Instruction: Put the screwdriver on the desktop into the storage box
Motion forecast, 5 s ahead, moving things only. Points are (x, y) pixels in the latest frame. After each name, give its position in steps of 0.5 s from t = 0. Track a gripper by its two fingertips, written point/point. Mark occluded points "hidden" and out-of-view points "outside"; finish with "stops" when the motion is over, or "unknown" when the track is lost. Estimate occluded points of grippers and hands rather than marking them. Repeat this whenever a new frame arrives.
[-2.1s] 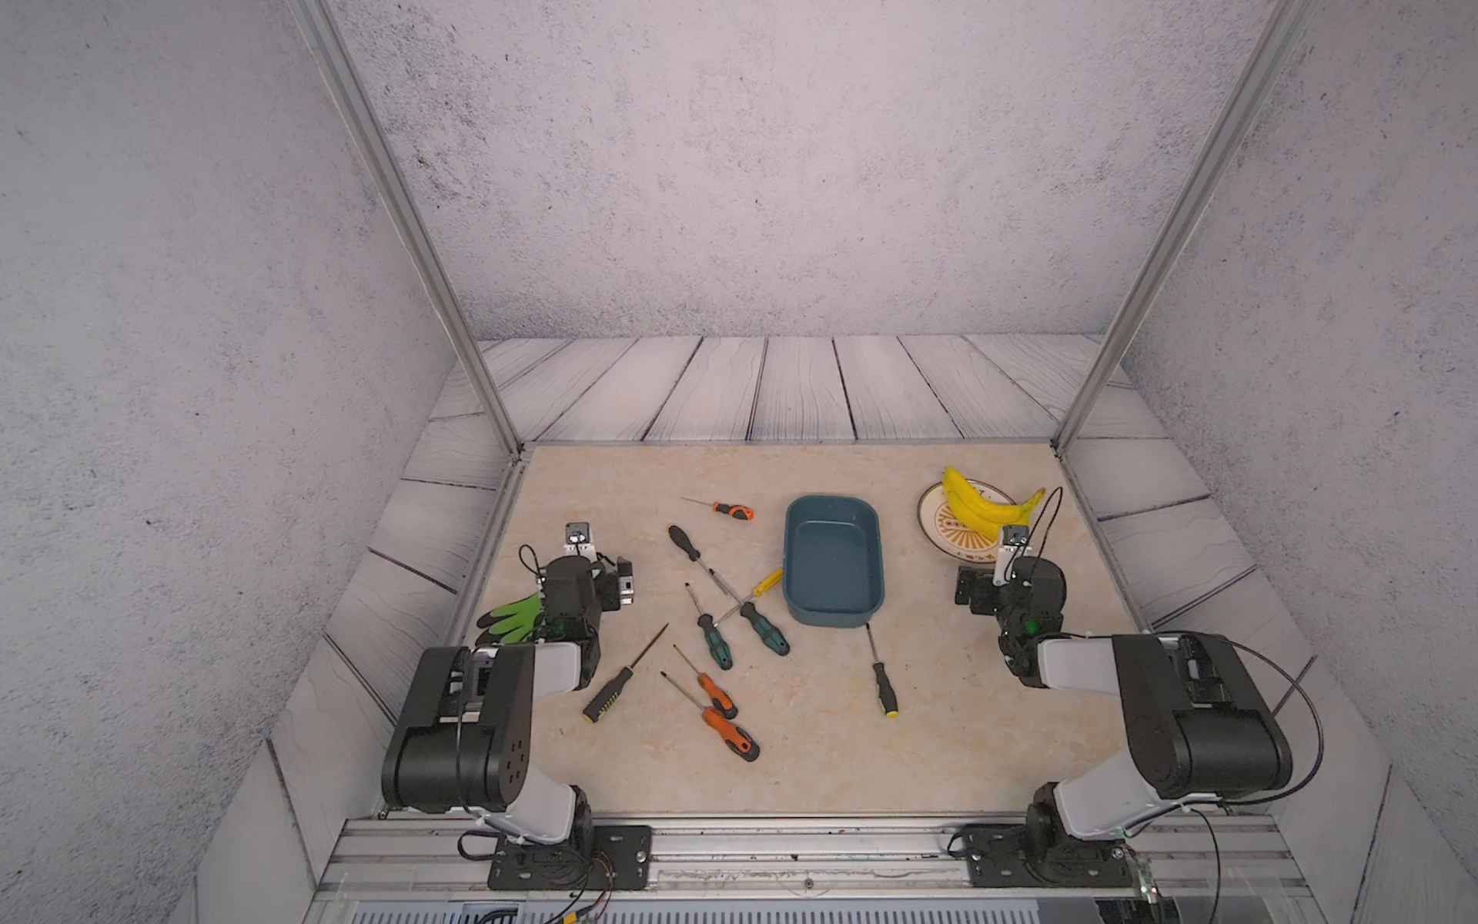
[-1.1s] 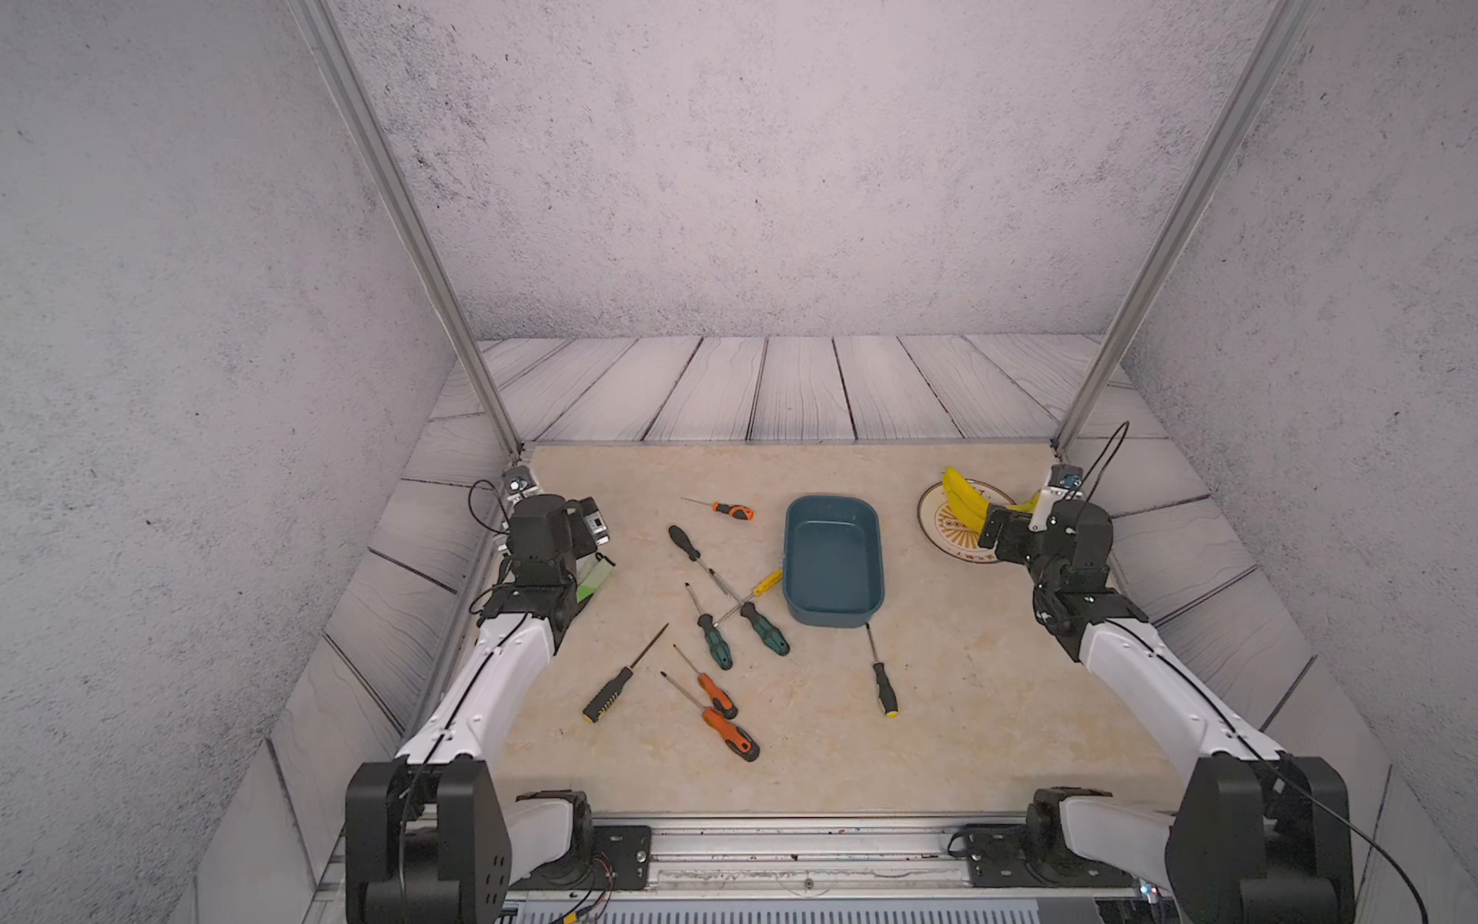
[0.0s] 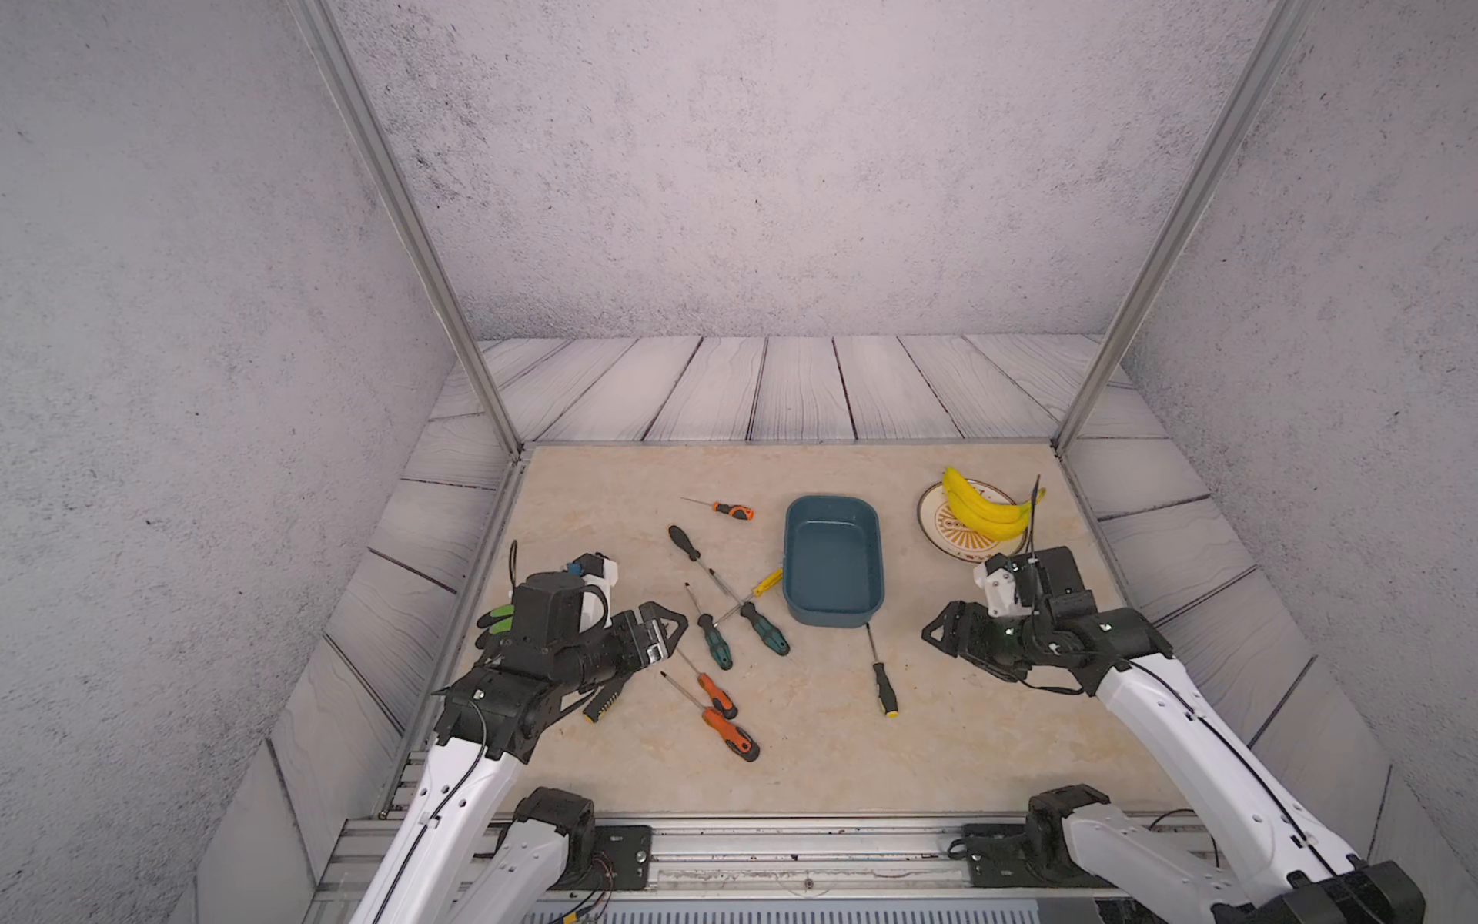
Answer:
black and yellow screwdriver: (882, 675) (882, 675) (882, 675) (882, 675) (888, 676) (895, 678) (896, 662) (889, 619) (871, 578) (815, 557) (804, 568)
robot's left gripper: (644, 641)/(686, 622) (667, 693)/(710, 675) (672, 695)/(716, 678) stops
robot's right gripper: (923, 635)/(959, 652) (898, 681)/(939, 688) (878, 683)/(910, 684) (876, 693)/(897, 692) (879, 691)/(895, 691) (897, 697)/(913, 697) (896, 698)/(911, 698) (901, 664)/(917, 664) (860, 580)/(875, 580) (803, 572)/(816, 573) (794, 579)/(807, 581)

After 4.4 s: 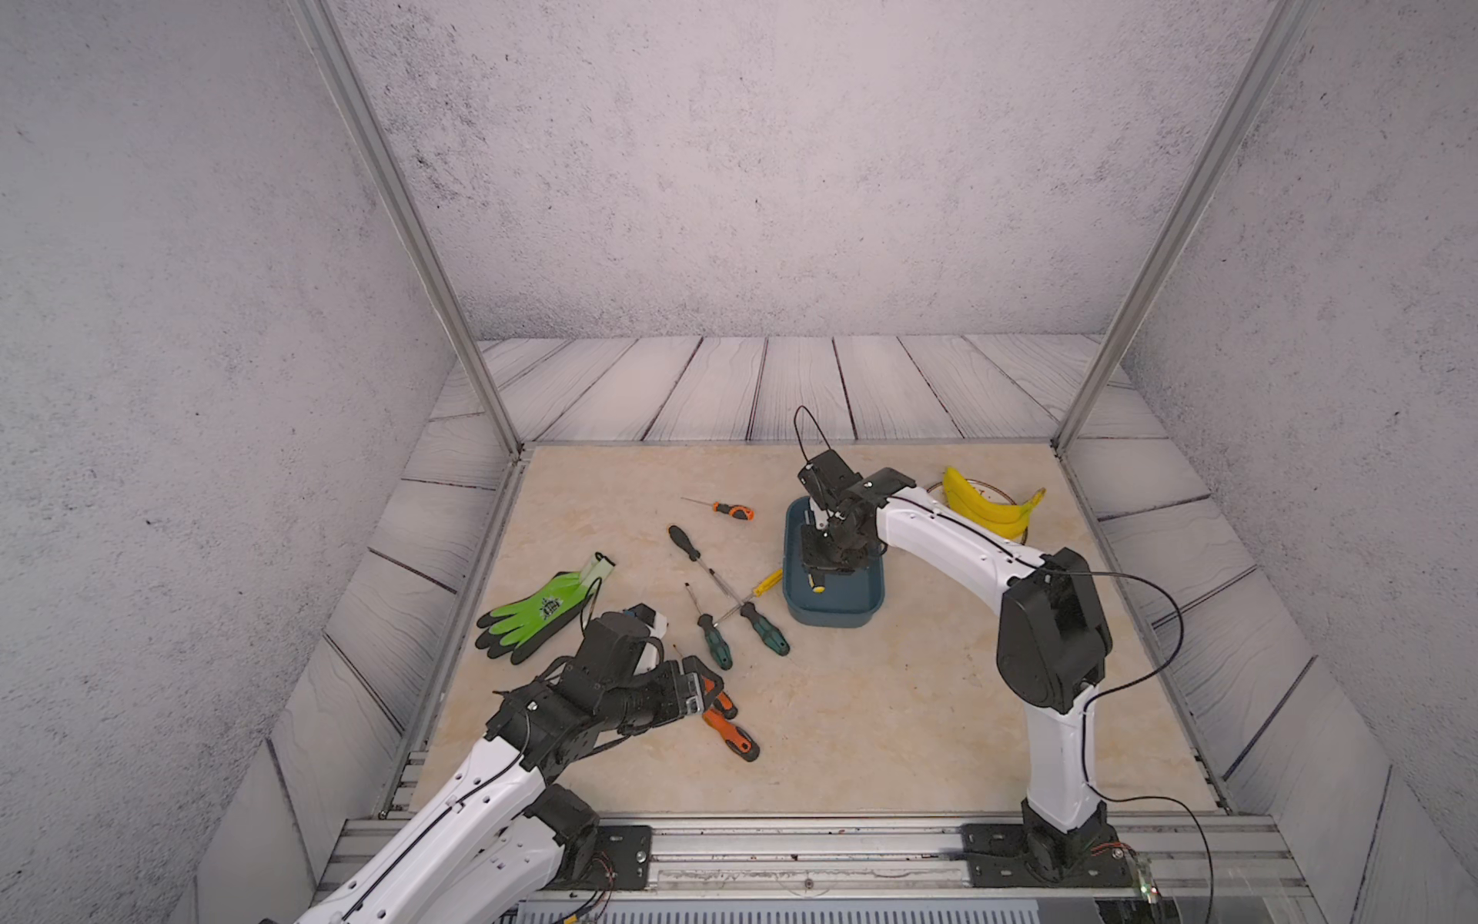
robot's left gripper: (679, 700)/(722, 684) (677, 701)/(720, 685) (676, 702)/(719, 686) (670, 707)/(714, 691) (675, 714)/(713, 700) (688, 716)/(730, 705) (697, 719)/(736, 709) (700, 728)/(732, 720) (701, 725)/(729, 718) (703, 722)/(722, 716) (697, 723)/(712, 719)
robot's right gripper: (807, 568)/(820, 568) (795, 580)/(808, 581) (790, 578)/(809, 581) (801, 557)/(820, 560) (837, 593)/(858, 594) (841, 639)/(865, 636) (827, 653)/(851, 649) (842, 675)/(865, 672) stops

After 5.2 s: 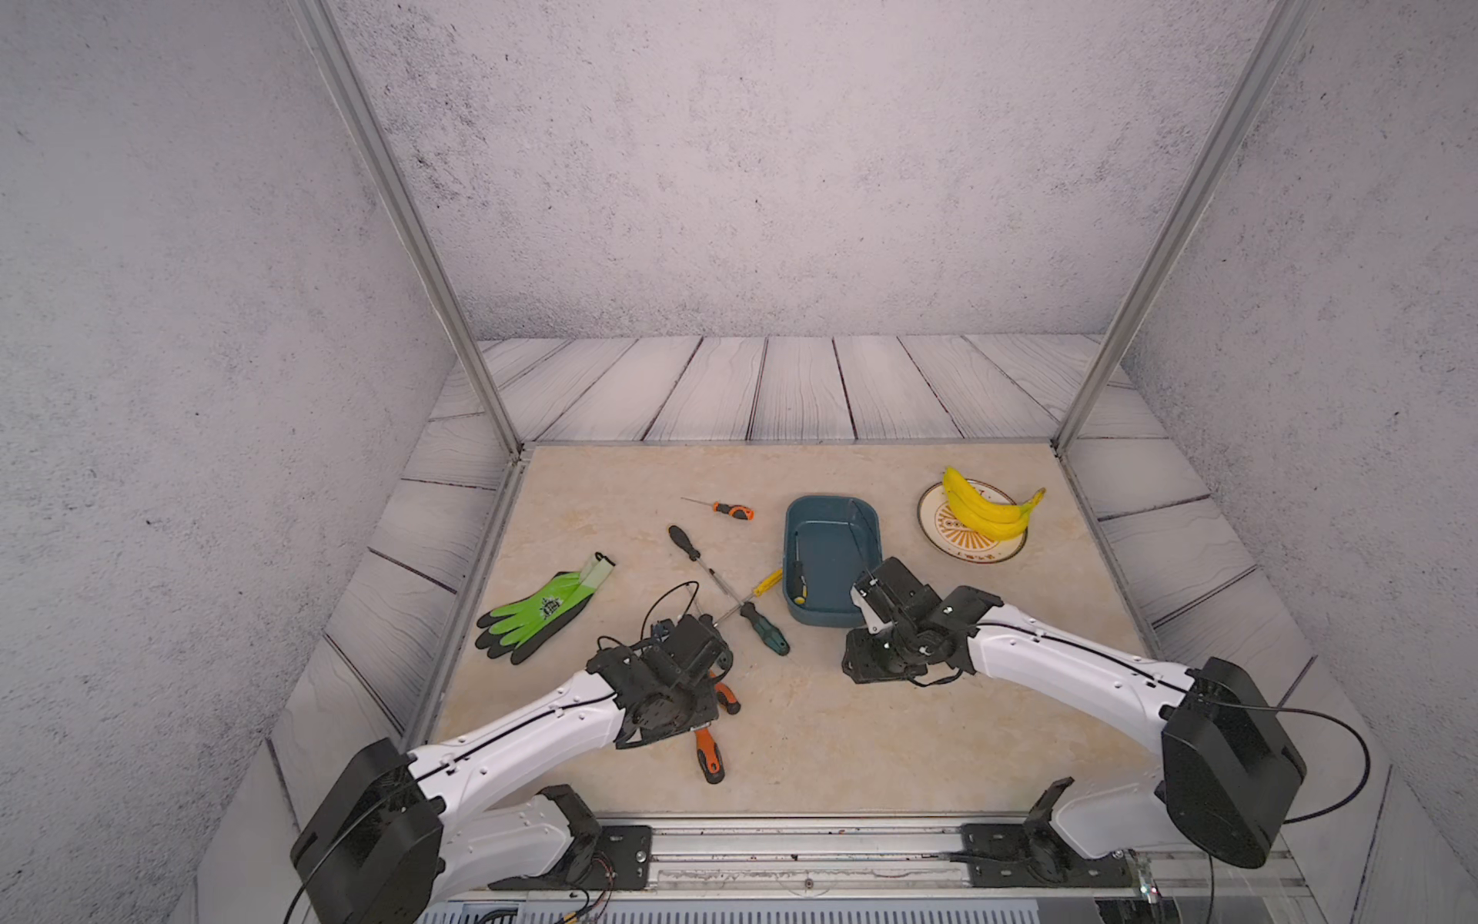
large orange screwdriver: (702, 728) (704, 688) (736, 651) (759, 632) (764, 624) (792, 601) (823, 570) (823, 559) (817, 566) stops
robot's left gripper: (689, 715)/(702, 710) (690, 669)/(703, 665) (726, 630)/(739, 626) (751, 615)/(763, 611) (757, 610)/(769, 606) (721, 617)/(769, 603) (666, 656)/(719, 641) (655, 677)/(709, 658) stops
robot's right gripper: (843, 668)/(867, 666) (832, 651)/(856, 648) (792, 653)/(812, 648) (768, 671)/(786, 663) (762, 668)/(774, 663) (773, 656)/(786, 653) (821, 599)/(837, 602) (812, 584)/(829, 588) (808, 592)/(825, 595) stops

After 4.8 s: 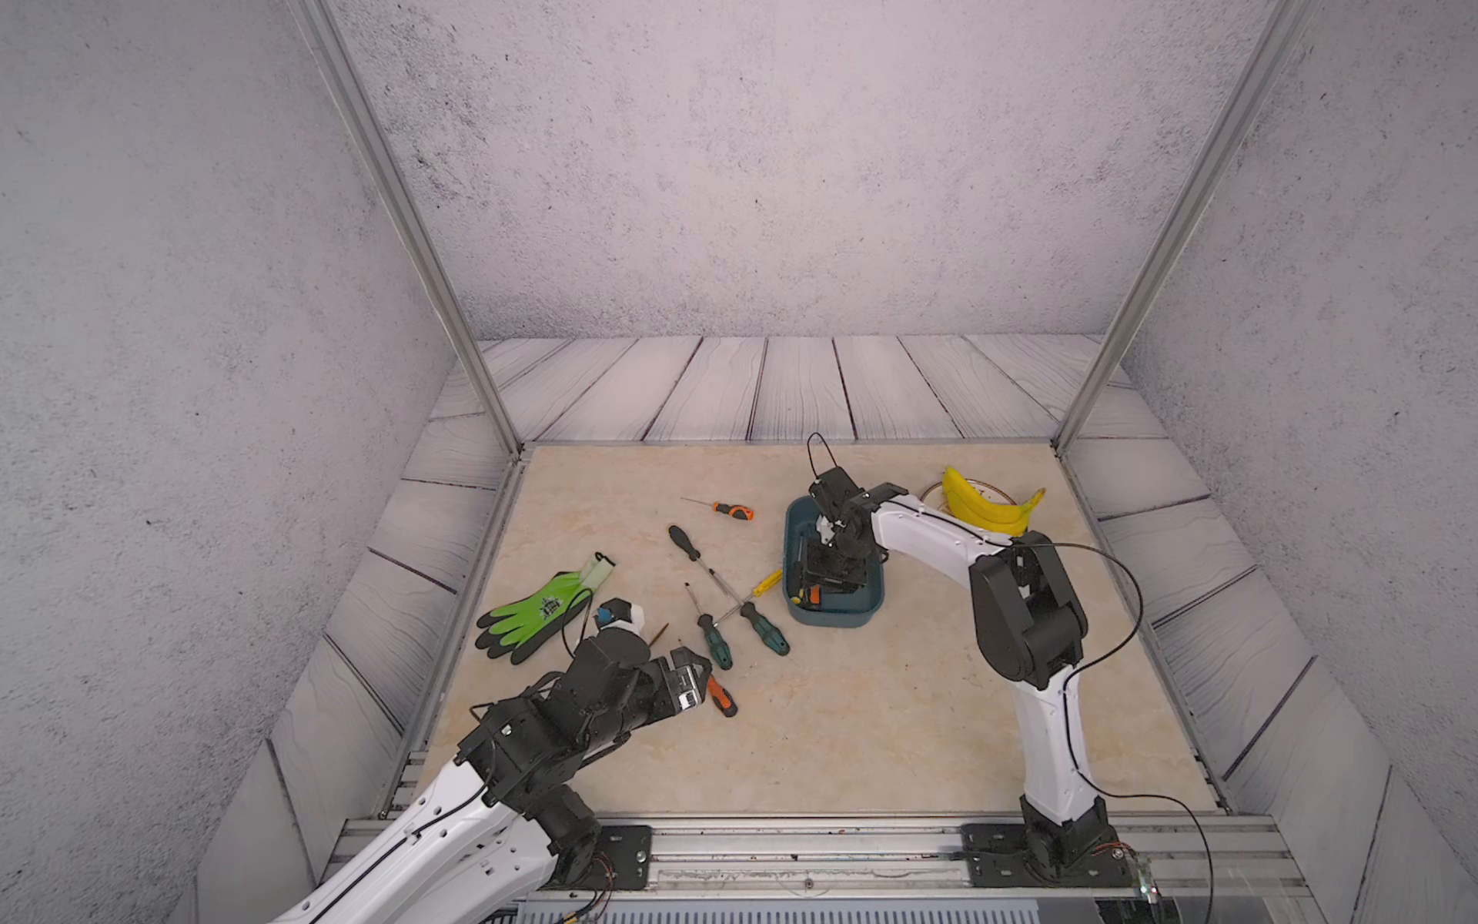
medium orange screwdriver: (711, 684) (711, 684) (711, 684) (711, 684) (711, 684) (711, 684) (710, 685) (710, 670) (712, 644) (732, 624) (767, 612)
robot's left gripper: (657, 684)/(708, 665) (656, 692)/(707, 673) (666, 690)/(709, 675) (674, 682)/(706, 670) (696, 674)/(721, 666) (700, 677)/(721, 669) (699, 682)/(717, 676) (699, 682)/(710, 678) (698, 637)/(710, 633) (725, 612)/(736, 609) (764, 600)/(774, 599)
robot's right gripper: (799, 586)/(822, 590) (805, 581)/(828, 586) (836, 587)/(859, 590) (874, 649)/(894, 650) (888, 676)/(909, 678) (890, 677)/(911, 679) (894, 679)/(915, 682) (894, 678)/(918, 681) (882, 663)/(912, 667) (861, 633)/(887, 634) (833, 627)/(852, 627)

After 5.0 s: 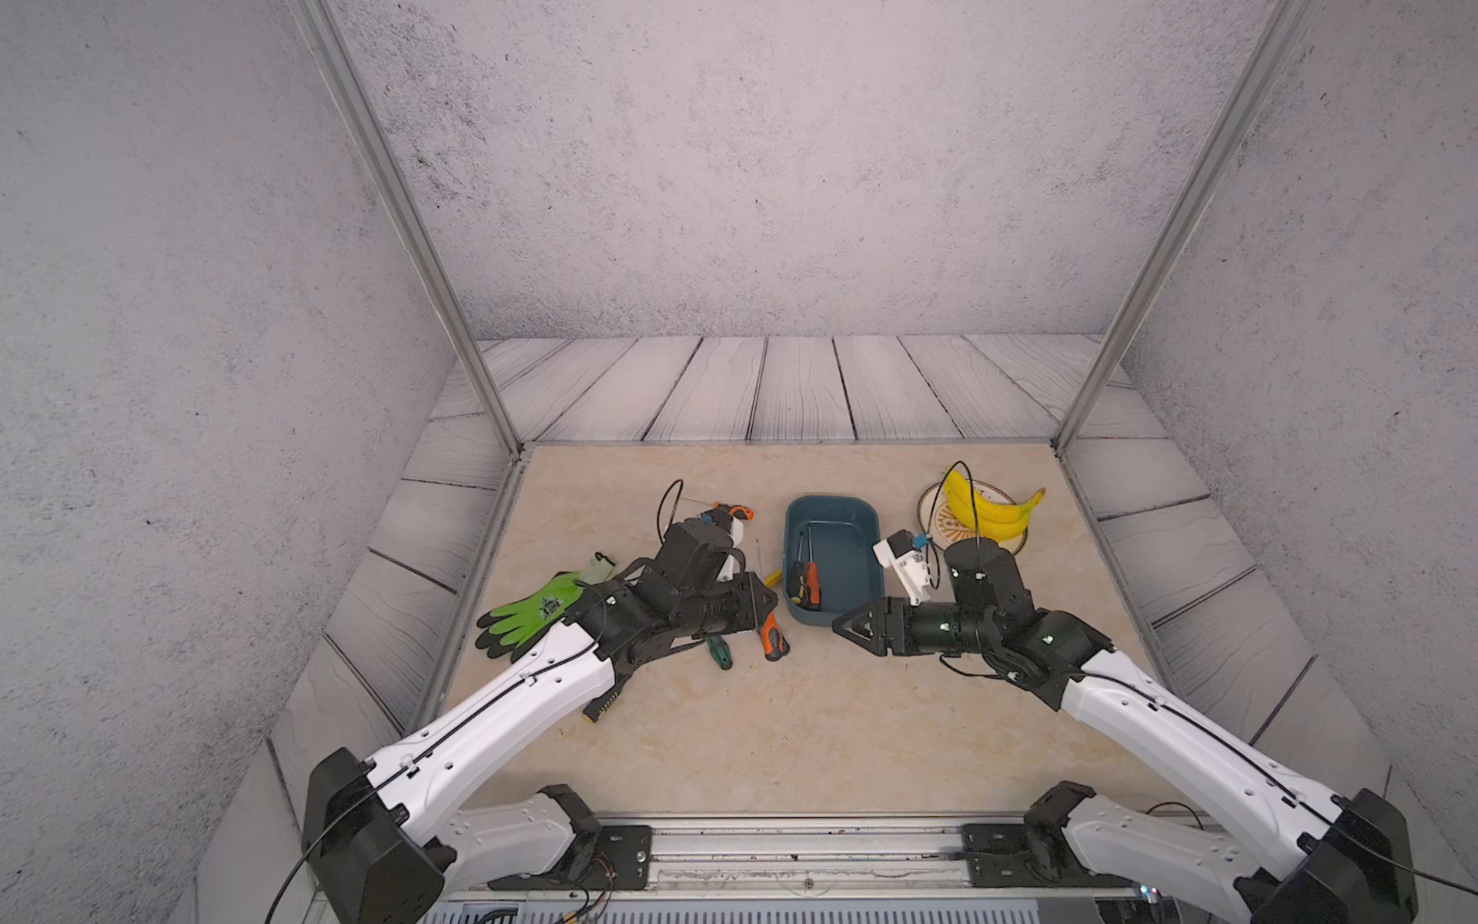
medium orange screwdriver: (767, 612) (784, 608) (797, 605) (806, 604) (823, 574) (831, 557) (831, 560) (830, 567) stops
robot's left gripper: (764, 600)/(774, 599) (788, 591)/(799, 590) (793, 590)/(804, 588) (751, 584)/(790, 579) (694, 618)/(736, 612) (671, 658)/(713, 649) (668, 665)/(710, 656) (667, 670)/(709, 660) stops
robot's right gripper: (833, 627)/(852, 627) (798, 629)/(813, 628) (791, 623)/(798, 623) (795, 629)/(804, 629) (824, 589)/(835, 591) (821, 574)/(834, 576) (821, 573)/(835, 574) (820, 582)/(834, 583) (817, 581)/(835, 583) (815, 579)/(835, 582) (826, 564)/(847, 567)

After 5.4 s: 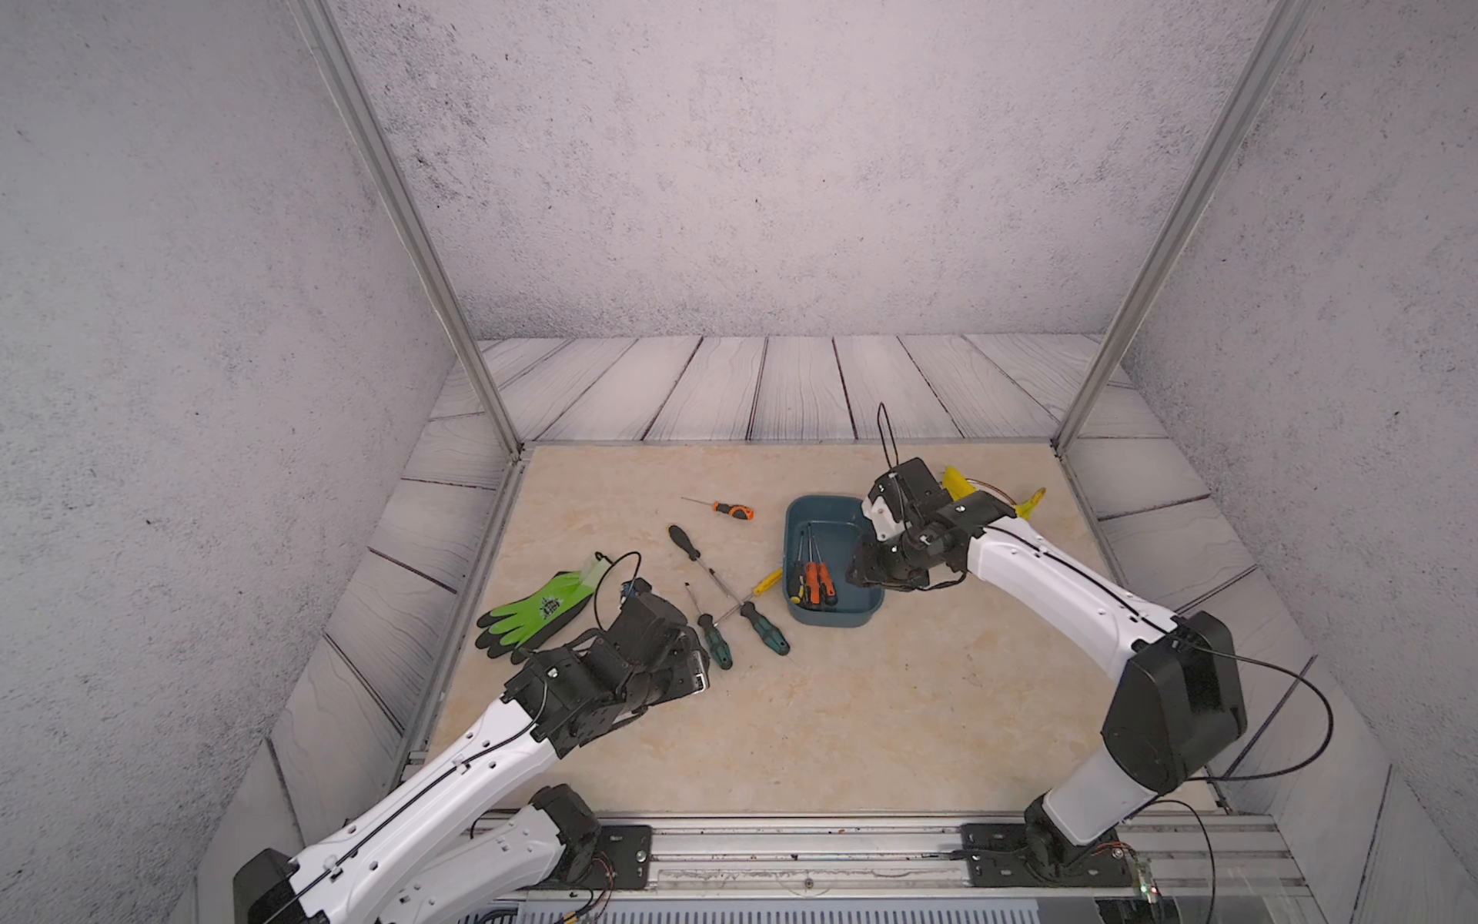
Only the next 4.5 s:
long black screwdriver: hidden hidden (620, 677) (619, 678) (617, 679) (618, 672) (618, 665) (638, 649) (695, 619) (757, 599)
robot's left gripper: (662, 672)/(706, 659) (634, 670)/(683, 652) (584, 686)/(637, 658) (596, 702)/(643, 674) (612, 708)/(650, 683) (601, 704)/(633, 683) (613, 692)/(628, 681) (632, 666)/(646, 655) (695, 632)/(709, 623) (763, 611)/(776, 604)
robot's right gripper: (847, 578)/(869, 580) (869, 617)/(891, 619) (878, 651)/(899, 654) (876, 656)/(896, 660) (871, 655)/(892, 659) (870, 656)/(891, 660) (869, 656)/(890, 660) (864, 654)/(888, 658) (833, 629)/(853, 633) (783, 634)/(797, 634)

